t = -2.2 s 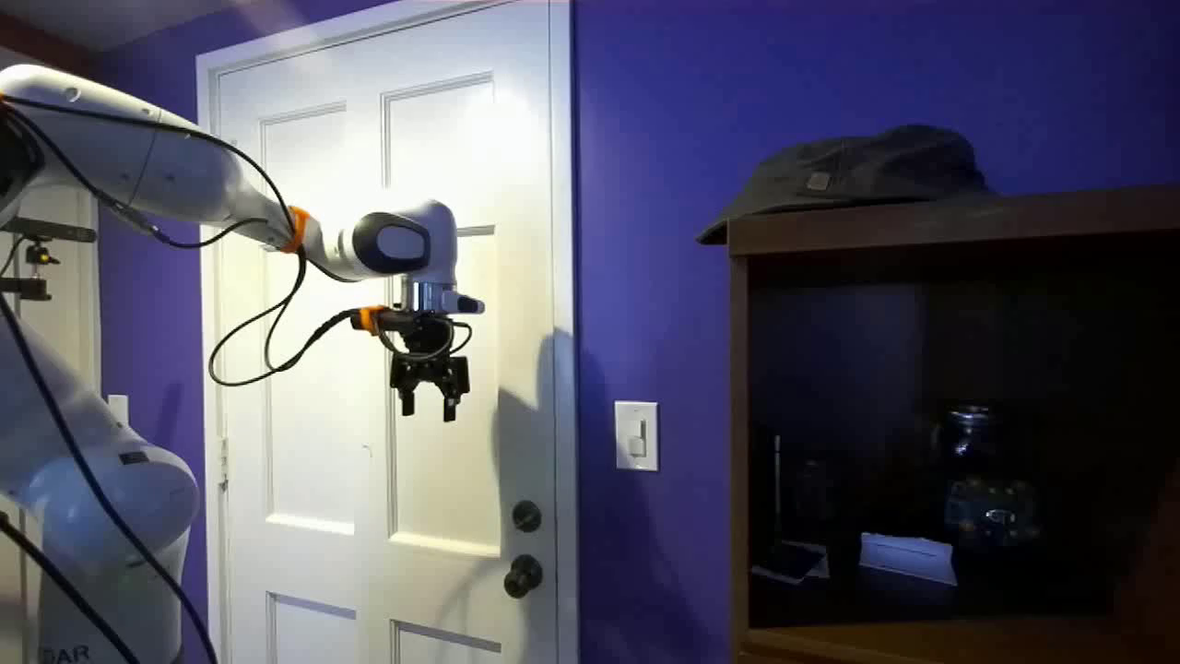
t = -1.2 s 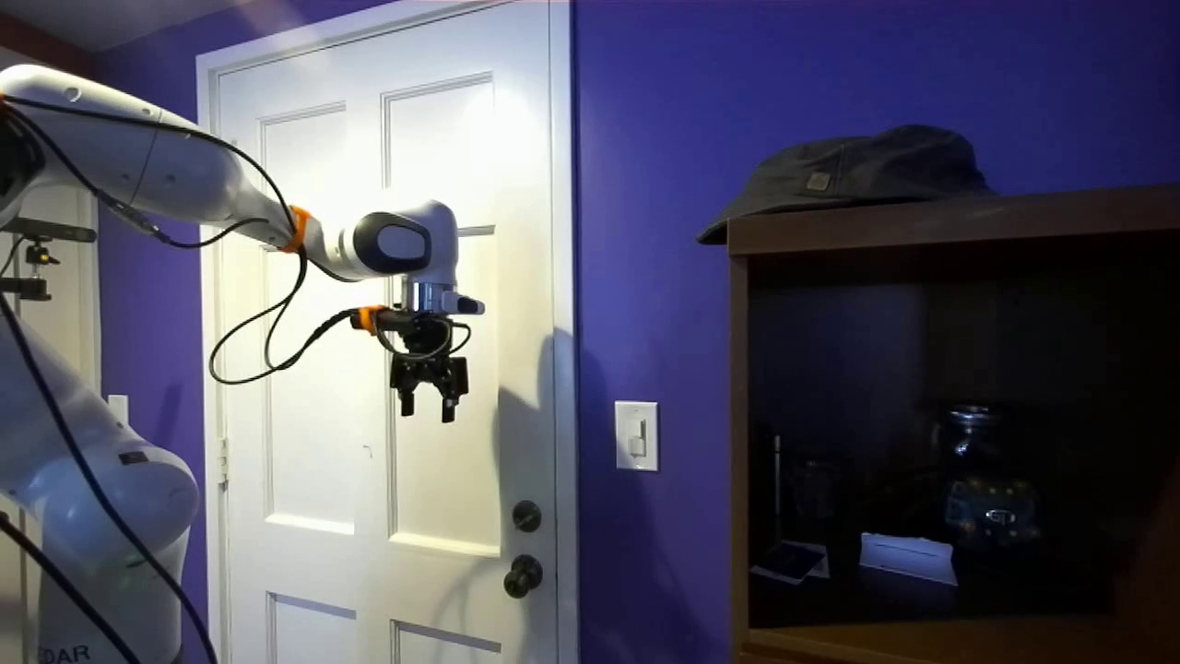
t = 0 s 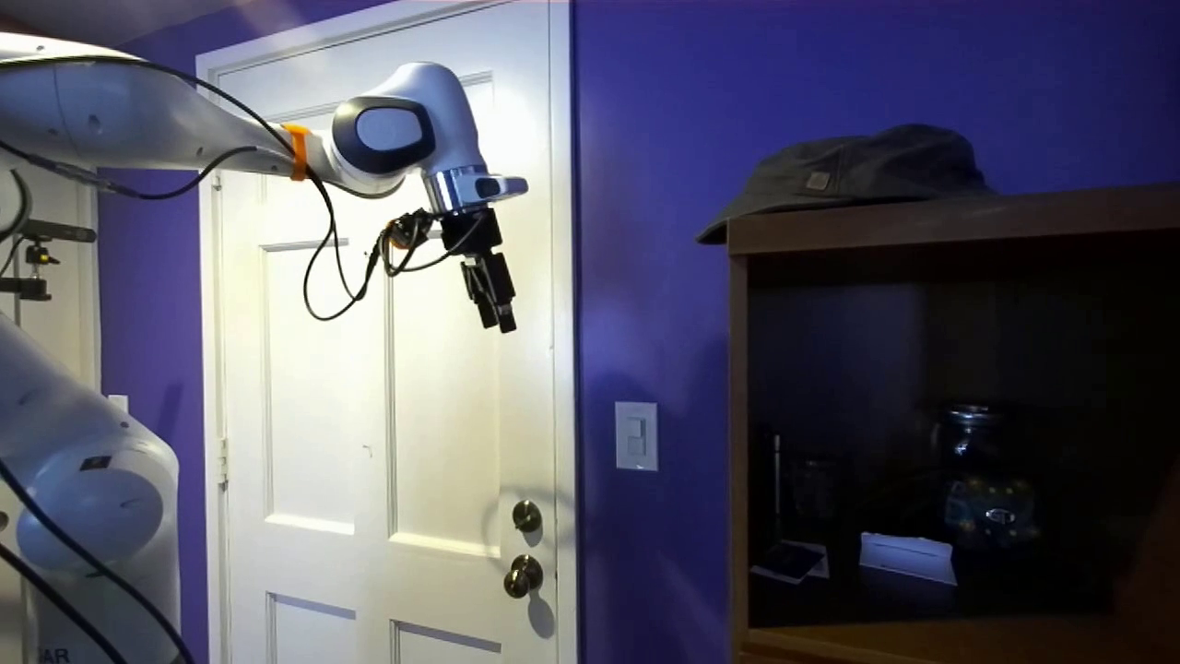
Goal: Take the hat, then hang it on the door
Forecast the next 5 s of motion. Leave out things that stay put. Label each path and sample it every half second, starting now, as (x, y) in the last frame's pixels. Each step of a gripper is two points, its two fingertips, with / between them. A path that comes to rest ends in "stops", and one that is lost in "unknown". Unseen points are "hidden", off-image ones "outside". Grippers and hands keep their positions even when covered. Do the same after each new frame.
gripper: (510, 330)/(494, 327) (536, 302)/(520, 303) (603, 237)/(581, 250) (615, 233)/(593, 247) (616, 232)/(594, 246) (641, 149)/(620, 182) (716, 87)/(689, 137) (771, 68)/(726, 114) (787, 62)/(740, 108) (789, 81)/(738, 120) (824, 100)/(763, 136)

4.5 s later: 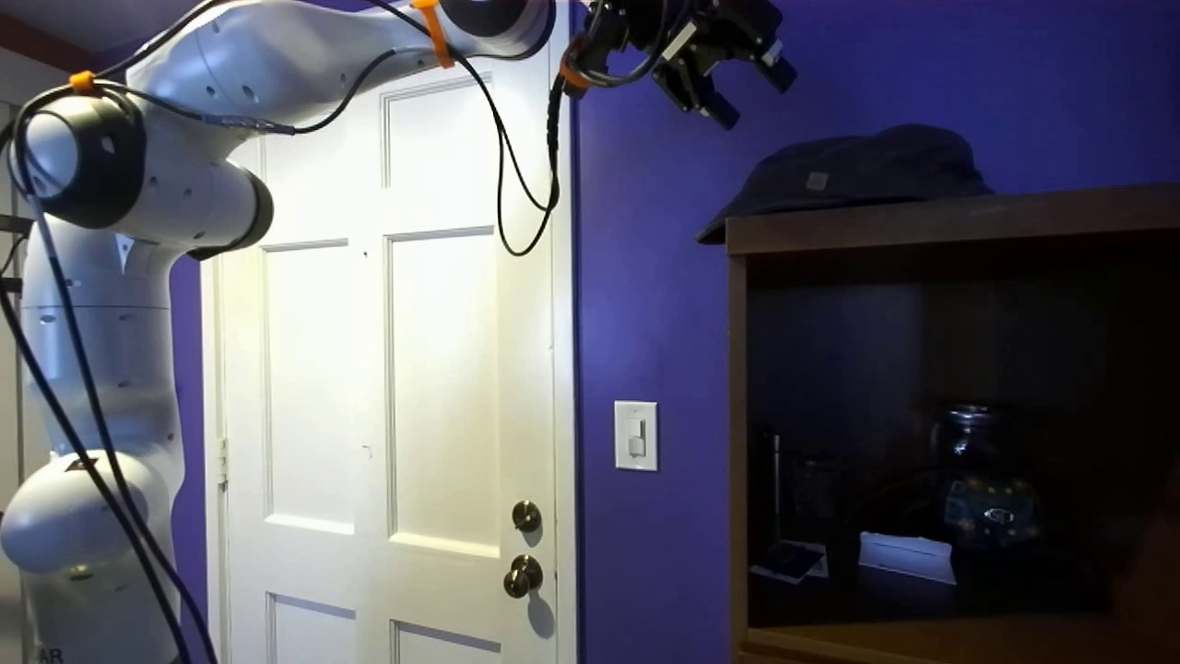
dark grey cap: (852, 177) (852, 177) (852, 177) (851, 177) (833, 182) (782, 195) (726, 210) (680, 219) (641, 251) (585, 309) (537, 347)
gripper: (789, 84)/(737, 122) (827, 101)/(766, 137) (868, 119)/(803, 146) (882, 136)/(820, 157) (858, 162)/(827, 169) (793, 183)/(791, 184) (741, 203)/(739, 203) (692, 209)/(691, 209) (653, 242)/(651, 242) (608, 289)/(606, 288) (562, 329)/(560, 329)

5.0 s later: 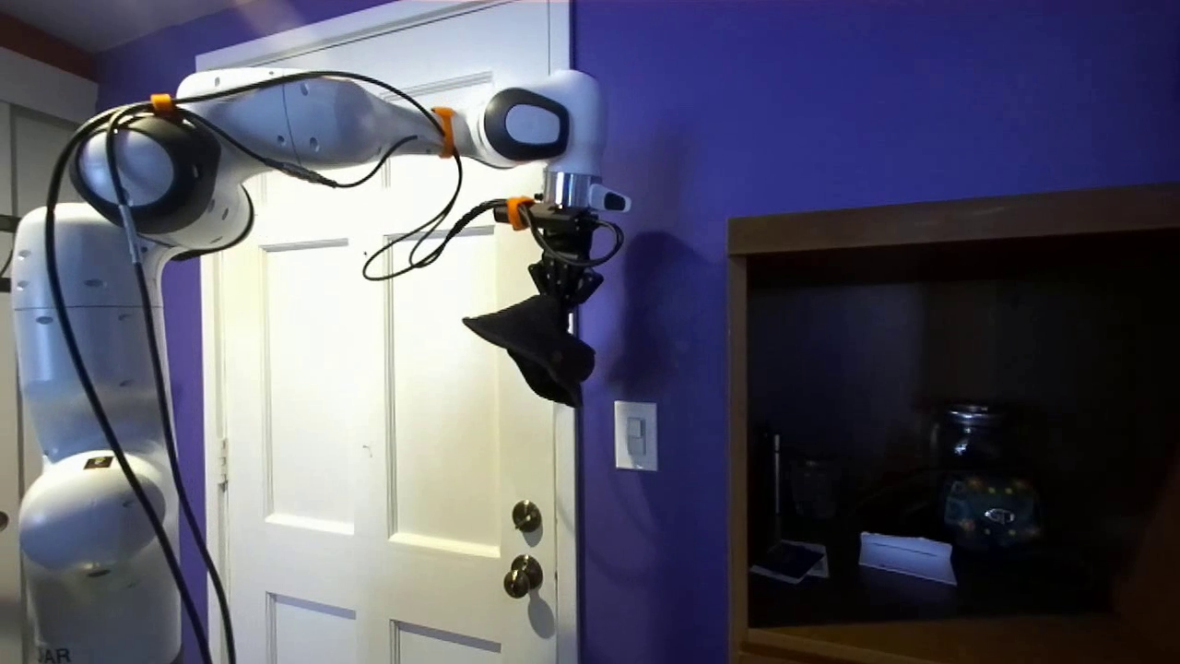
dark grey cap: (537, 347) (504, 374) (489, 380) (476, 384) (476, 383) (476, 382) (470, 385) (448, 397) (426, 408) (413, 420) (409, 424)
gripper: (562, 329)/(560, 329) (529, 357)/(528, 356) (506, 372)/(505, 372) (495, 366)/(493, 366) (495, 366)/(494, 366) (495, 366)/(494, 366) (487, 363)/(486, 363) (448, 371)/(447, 371) (421, 385)/(420, 385) (404, 399)/(402, 399) (400, 403)/(399, 403)

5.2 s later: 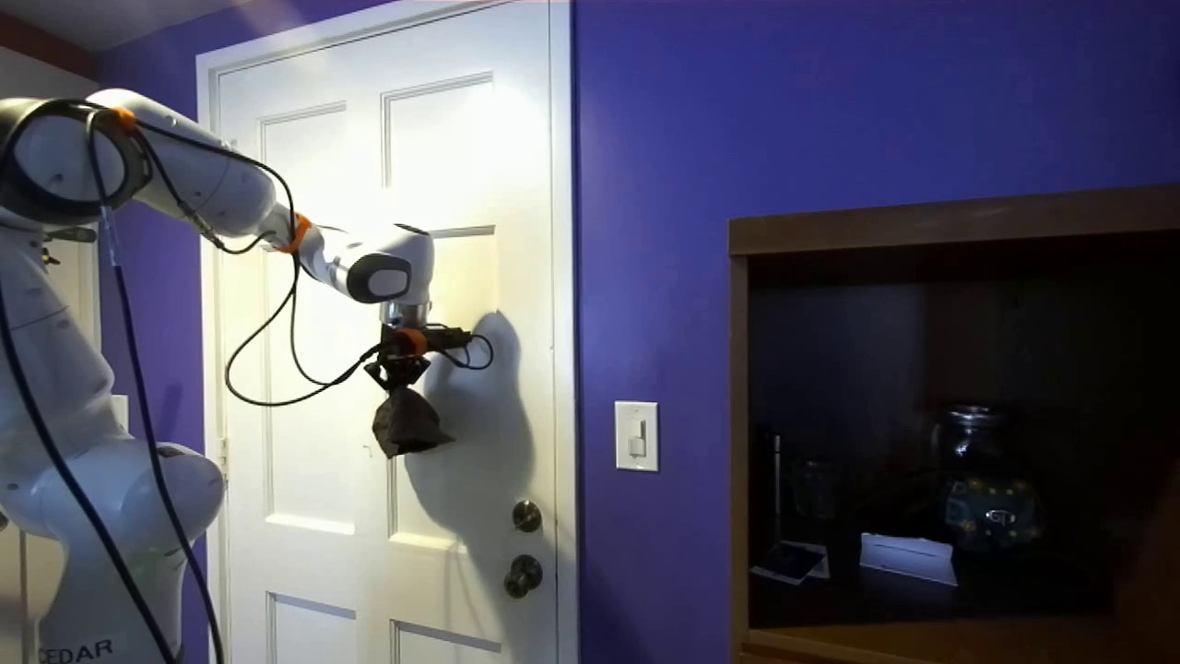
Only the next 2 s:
dark grey cap: (407, 424) (389, 426) (383, 428) (372, 431) (364, 435)
gripper: (396, 403)/(395, 403) (370, 405)/(369, 405) (370, 408)/(369, 409) (361, 402)/(361, 403) (344, 407)/(343, 408)

